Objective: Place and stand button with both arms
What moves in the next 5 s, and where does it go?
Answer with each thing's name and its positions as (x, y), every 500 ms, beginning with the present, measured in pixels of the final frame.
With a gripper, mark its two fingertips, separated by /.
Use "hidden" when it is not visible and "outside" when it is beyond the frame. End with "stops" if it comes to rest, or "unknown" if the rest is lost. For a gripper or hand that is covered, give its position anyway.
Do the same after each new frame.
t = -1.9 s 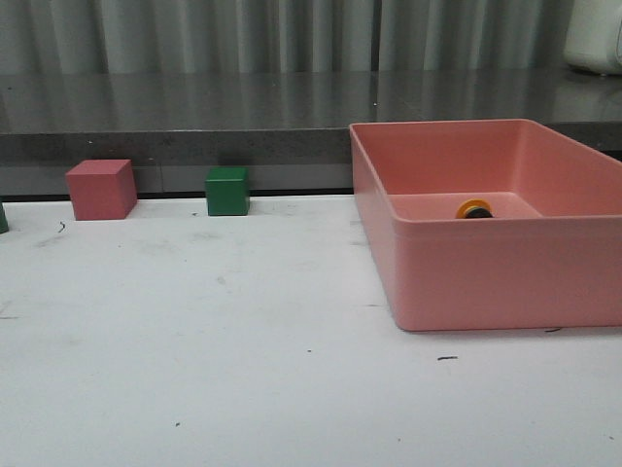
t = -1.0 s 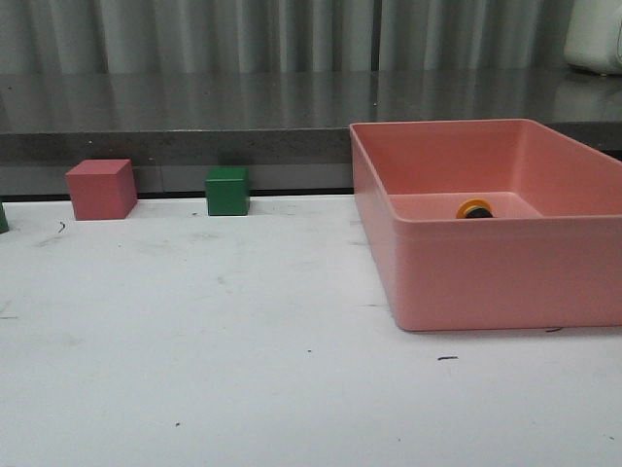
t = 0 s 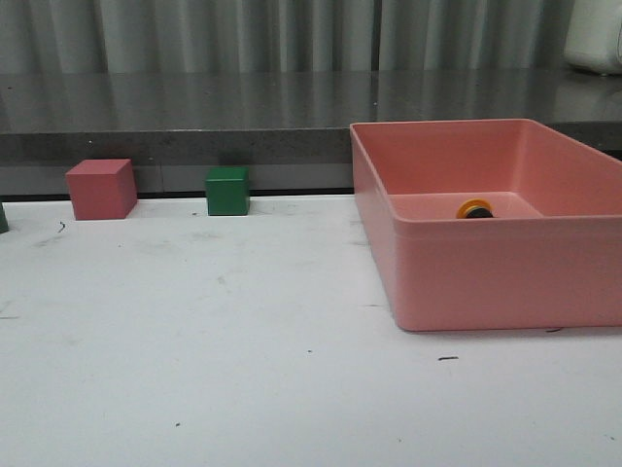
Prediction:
black push button with yellow cap: (483, 227) (483, 227) (483, 227) (483, 227) (483, 227) (483, 227) (486, 228) (491, 230) (442, 145) (294, 167) (183, 239)
robot's right gripper: outside outside outside outside (527, 131)/(595, 129) (481, 187)/(543, 184) (465, 238)/(516, 237) (474, 248)/(504, 248) (443, 154)/(475, 154) (265, 171)/(303, 171) (155, 258)/(197, 257)

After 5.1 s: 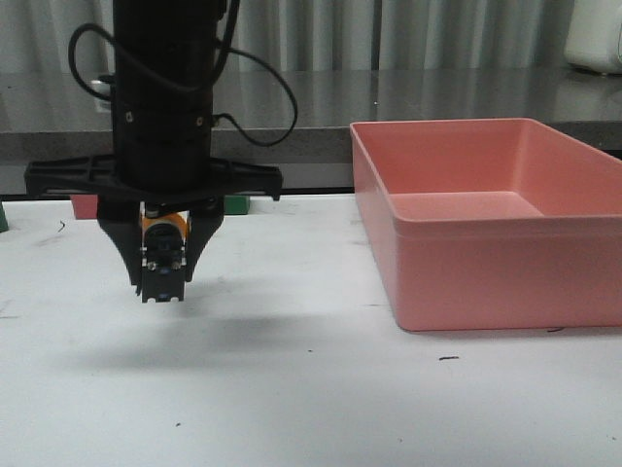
black push button with yellow cap: (163, 256) (162, 296) (164, 298) stops
robot's left gripper: outside outside outside outside outside outside outside outside outside outside (52, 183)/(124, 181)
robot's right gripper: (146, 278)/(187, 276) (146, 317)/(184, 318) (129, 309)/(185, 313) (131, 218)/(191, 213) (159, 82)/(222, 74) (321, 19)/(379, 9) (563, 20)/(599, 5) outside stops

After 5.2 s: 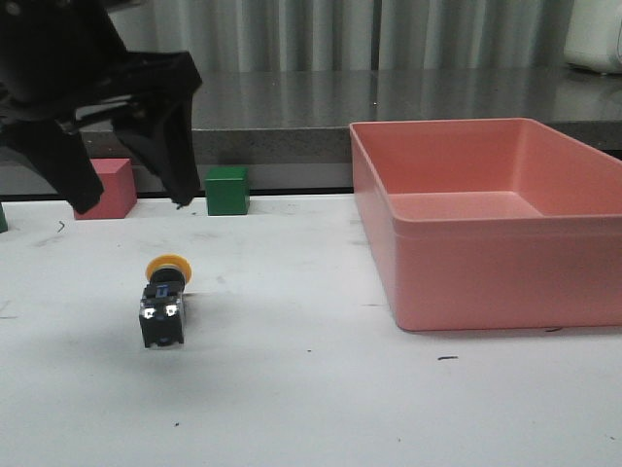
black push button with yellow cap: (165, 301) (165, 301) (165, 301) (155, 301) (131, 244) (65, 205) (1, 180) (5, 189) (33, 240) (48, 249) (57, 260)
robot's left gripper: (103, 209)/(176, 204) (122, 276)/(195, 270) (135, 302)/(204, 297) (147, 308)/(186, 305) (141, 266)/(172, 268) (62, 170)/(92, 169) outside/(24, 172) (4, 169)/(35, 169) (40, 235)/(68, 233) (67, 242)/(94, 240) (66, 252)/(93, 249)

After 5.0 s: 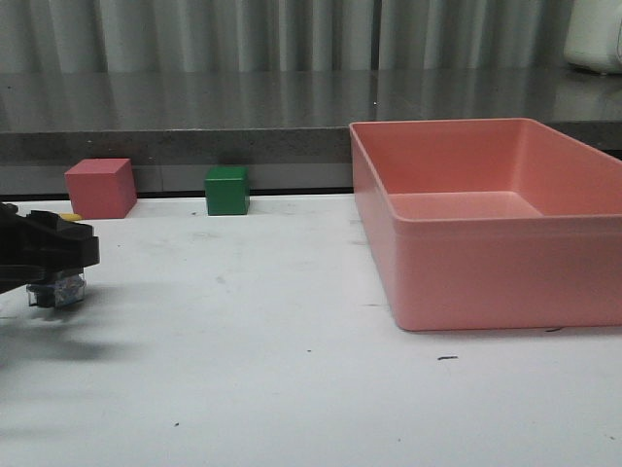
black push button with yellow cap: (57, 261) (66, 265) stops
robot's left gripper: (66, 252)/(93, 250) (49, 268)/(97, 264) (12, 273)/(70, 271) outside outside outside stops

